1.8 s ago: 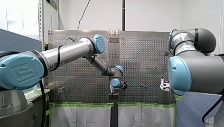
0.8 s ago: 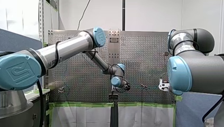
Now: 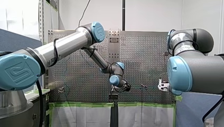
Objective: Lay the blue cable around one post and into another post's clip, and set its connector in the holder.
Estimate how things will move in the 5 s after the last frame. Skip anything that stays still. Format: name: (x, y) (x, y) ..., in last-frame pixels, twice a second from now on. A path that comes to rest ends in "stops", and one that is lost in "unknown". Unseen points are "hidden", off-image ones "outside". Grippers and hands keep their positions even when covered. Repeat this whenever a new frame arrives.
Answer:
robot's left gripper: (130, 88) (129, 87) (129, 90) (129, 87) (128, 86) (128, 86) (128, 86) (128, 86) (128, 85) (127, 84) (128, 86)

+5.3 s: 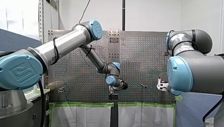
robot's left gripper: (127, 86) (127, 85) (126, 86) (128, 88) (140, 87) (142, 84) (137, 84) (133, 84) (131, 84) (132, 83) (132, 83)

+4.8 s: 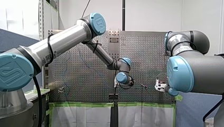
robot's left gripper: (133, 83) (132, 83) (133, 83) (133, 83) (133, 83) (132, 83) (131, 81) (131, 74) (130, 67) (123, 60) (115, 54)

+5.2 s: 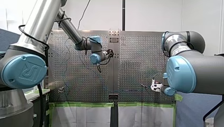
blue cable with connector: (95, 72) (95, 72) (95, 72) (95, 72) (95, 72) (95, 72) (95, 72) (96, 72) (98, 72) (100, 71) (103, 70)
robot's left gripper: (112, 53) (108, 56) (106, 60) (103, 67) (98, 76) (94, 79) stops
robot's right gripper: (155, 84) (155, 84) (155, 84) (155, 84) (155, 84) (154, 84) (156, 82) (155, 79) (148, 74) (146, 68) (149, 62)

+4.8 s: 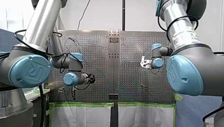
blue cable with connector: (102, 71) (105, 68) (106, 67) stops
robot's right gripper: (148, 65) (151, 57) (155, 50) (162, 53) (163, 52) (164, 55) (165, 54) stops

